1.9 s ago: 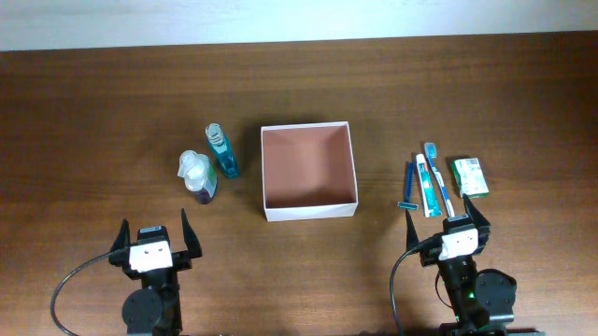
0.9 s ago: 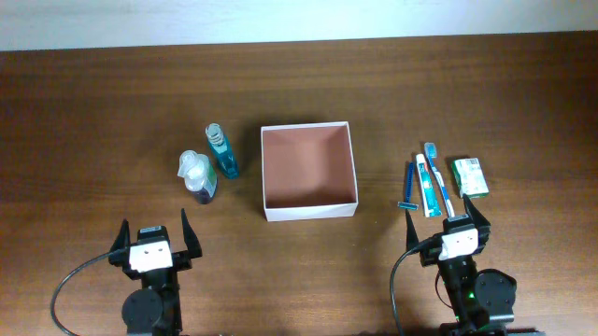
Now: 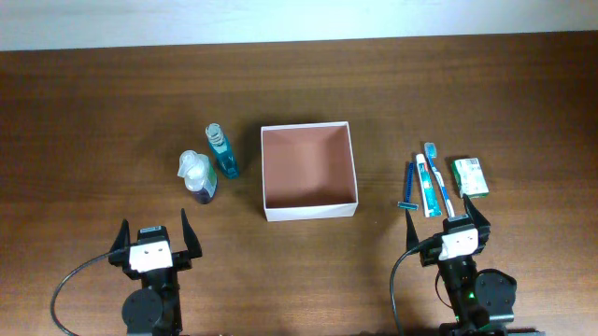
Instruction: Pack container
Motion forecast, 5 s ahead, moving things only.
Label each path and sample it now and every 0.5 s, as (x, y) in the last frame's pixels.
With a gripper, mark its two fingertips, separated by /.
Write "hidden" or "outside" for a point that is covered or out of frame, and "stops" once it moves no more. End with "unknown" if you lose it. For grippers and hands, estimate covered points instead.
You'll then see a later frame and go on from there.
robot's right gripper: (409, 211)/(458, 199) (409, 211)/(458, 199) (409, 211)/(458, 199) (409, 210)/(459, 197) (407, 212)/(456, 198) (368, 247)/(396, 218) (361, 263)/(381, 231) (365, 252)/(392, 221) (376, 236)/(416, 204) (389, 222)/(433, 200) (381, 228)/(419, 206)

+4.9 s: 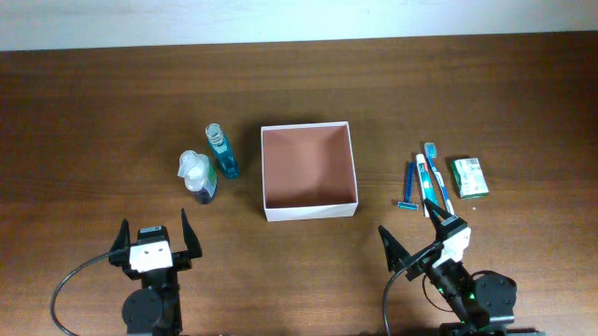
robot's right gripper: (382, 227)/(421, 205) (401, 202)/(443, 185) (397, 104)/(439, 107) (385, 126)/(425, 129) (406, 158)/(440, 158) (414, 169)/(438, 169) (419, 174)/(429, 173) (416, 176)/(416, 176) (411, 184)/(416, 184) (404, 178)/(412, 179) (394, 175)/(411, 177)

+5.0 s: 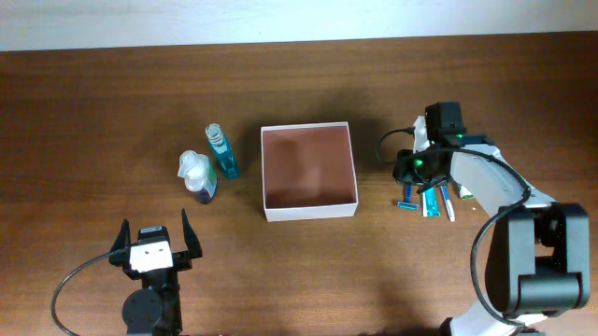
blue razor: (408, 186) (409, 186) (410, 179) (401, 180) stops
teal and white toothpaste tube: (429, 186) (429, 186) (429, 186) (429, 186) (429, 186) (429, 186) (428, 189) (424, 180) (420, 171) stops
robot's right gripper: (394, 175)/(411, 177) (399, 182)/(404, 182) (408, 181)/(408, 181) (396, 165)/(423, 167) (409, 167)/(439, 168) (410, 178)/(437, 179) (420, 184)/(423, 184) (414, 157)/(444, 158) (418, 155)/(455, 155) (450, 162)/(494, 173) (467, 164)/(507, 184)

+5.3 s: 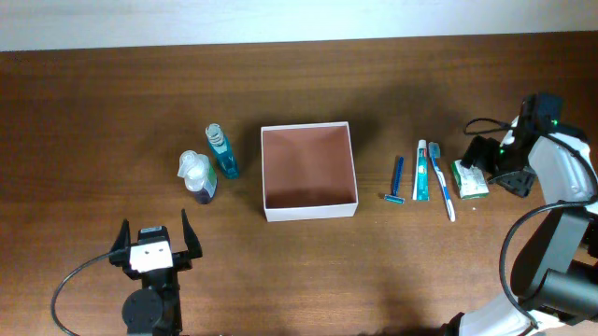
blue and white toothbrush: (441, 181) (441, 181) (435, 183) (430, 185) stops
green and white soap box: (470, 177) (462, 173) (450, 172) (444, 174) stops
robot's right gripper: (463, 165)/(501, 185) (453, 183)/(482, 197) (455, 182)/(456, 182) (452, 173)/(456, 175) (485, 155)/(489, 155) (474, 239)/(484, 237) (443, 251)/(502, 243) (451, 220)/(518, 201) (421, 212)/(480, 191) (405, 210)/(457, 191) (405, 209)/(456, 193)

